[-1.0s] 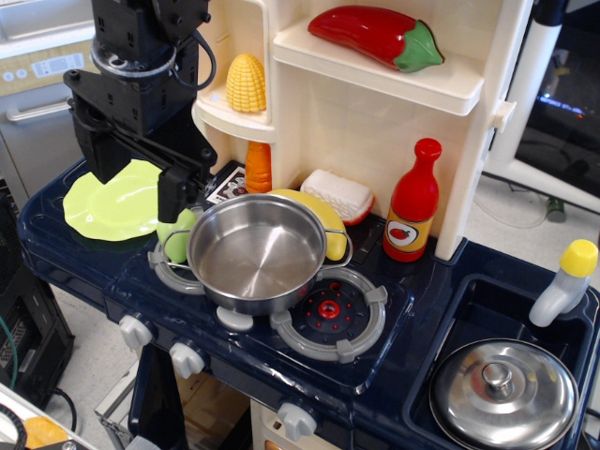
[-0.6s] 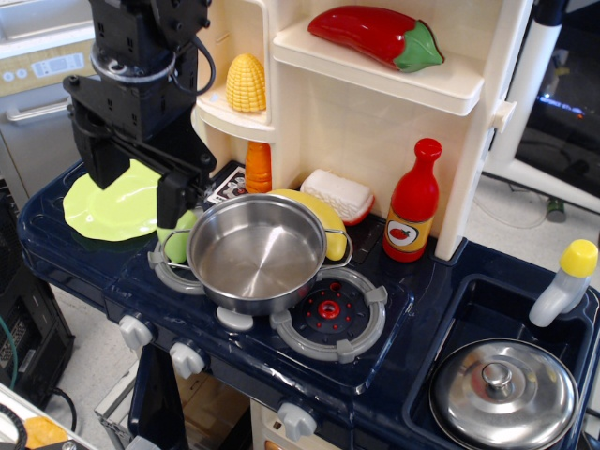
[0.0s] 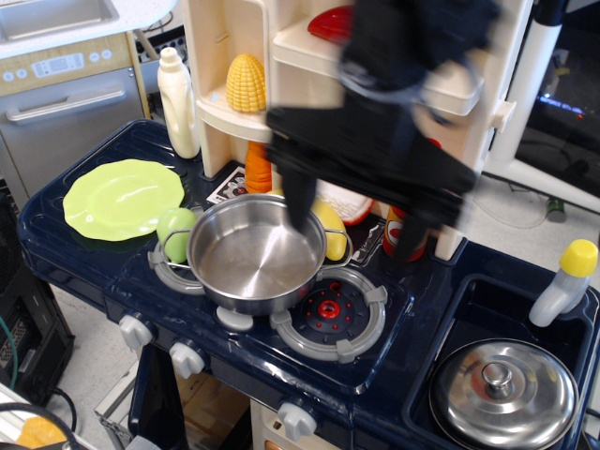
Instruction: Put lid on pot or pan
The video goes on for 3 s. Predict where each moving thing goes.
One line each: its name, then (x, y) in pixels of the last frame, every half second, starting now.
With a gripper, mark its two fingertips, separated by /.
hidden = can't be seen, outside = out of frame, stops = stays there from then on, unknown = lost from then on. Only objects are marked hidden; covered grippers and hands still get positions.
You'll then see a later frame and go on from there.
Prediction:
steel pot lid: (503, 396) (503, 396) (503, 396) (505, 395) (514, 392) (496, 383) (394, 296)
black robot gripper: (298, 230)/(401, 261) (451, 309)/(554, 350) (459, 345)/(555, 375) (469, 374)/(552, 393) (487, 380)/(527, 387) (473, 372)/(510, 379) (379, 283)/(412, 294)

